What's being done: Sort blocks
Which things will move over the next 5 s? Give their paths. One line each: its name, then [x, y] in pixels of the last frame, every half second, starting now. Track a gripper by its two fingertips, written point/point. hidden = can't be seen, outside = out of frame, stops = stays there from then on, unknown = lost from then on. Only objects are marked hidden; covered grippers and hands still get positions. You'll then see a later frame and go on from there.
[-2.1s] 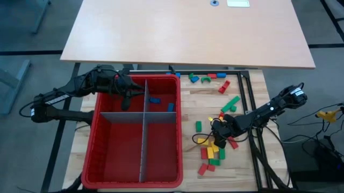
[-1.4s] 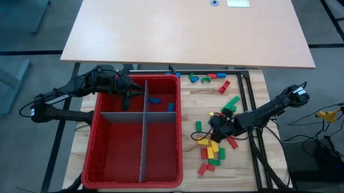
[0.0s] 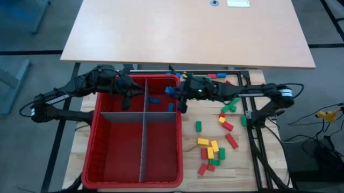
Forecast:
blue block: [171, 91] [163, 100] hidden hidden hidden hidden hidden hidden hidden hidden hidden
right gripper: [170, 95]/[172, 88] [167, 98]/[169, 87] [181, 94]/[183, 84] [195, 90]/[198, 81] [201, 86]/[205, 78] [197, 84]/[200, 76] [193, 82]/[196, 75] [193, 83]/[195, 75] [192, 84]/[195, 76] [191, 85]/[193, 78] [191, 86]/[192, 79]

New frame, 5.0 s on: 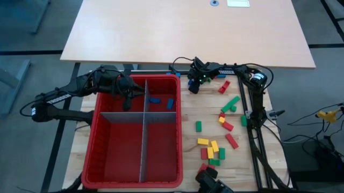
short blue block: [191, 83] [193, 83] [188, 86] [182, 89] [176, 92] hidden hidden hidden hidden hidden hidden
right gripper: [191, 86]/[192, 79] [192, 86]/[194, 80] [188, 89]/[189, 82] [182, 92]/[184, 85] [177, 95]/[178, 88] [173, 95]/[174, 85] [185, 88]/[187, 78] [199, 82]/[203, 74] [211, 79]/[217, 72] [217, 78]/[225, 73] [217, 79]/[226, 76]

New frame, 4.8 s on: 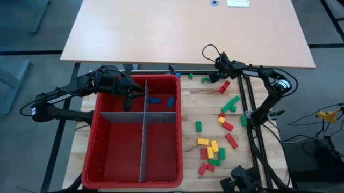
blue cylinder block: hidden [223, 80] [222, 81] [222, 82] [221, 82] [221, 83] [220, 83] [219, 83] [219, 83] [218, 85] [218, 86]
right gripper: [217, 79]/[226, 76] [218, 80]/[226, 77] [218, 82]/[226, 78] [218, 83]/[226, 79] [218, 84]/[225, 79] [218, 84]/[225, 80] [217, 85]/[223, 80] [216, 85]/[222, 81] [216, 85]/[221, 81] [216, 86]/[221, 83] [214, 88]/[220, 84]

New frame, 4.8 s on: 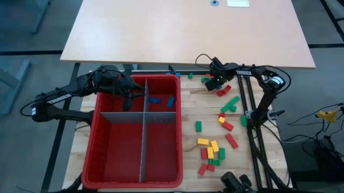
blue cylinder block: [218, 86] hidden hidden hidden hidden [159, 97] stops
right gripper: [216, 88]/[221, 84] [213, 87]/[218, 83] [208, 86]/[212, 81] [198, 84]/[203, 78] [189, 83]/[193, 75] [186, 81]/[190, 72] [195, 81]/[199, 73] [197, 75]/[199, 66] [193, 75]/[194, 67] [188, 75]/[189, 67] [182, 75]/[184, 68]

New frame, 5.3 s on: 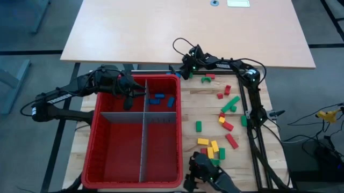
right gripper: [179, 75]/[181, 68] [177, 75]/[179, 69] [177, 76]/[179, 70] [177, 77]/[179, 70] [177, 77]/[179, 71] [177, 78]/[179, 71] [178, 78]/[178, 72] [178, 78]/[178, 72] [176, 78]/[176, 72] [174, 79]/[174, 73] [174, 81]/[174, 74]

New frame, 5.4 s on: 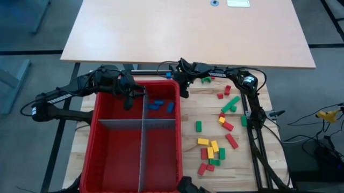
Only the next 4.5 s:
right gripper: [174, 82]/[174, 75] [175, 80]/[175, 73] [176, 80]/[177, 72] [178, 83]/[180, 71] [179, 84]/[181, 72] [178, 83]/[178, 72] [178, 82]/[176, 73] [179, 83]/[177, 73] stops

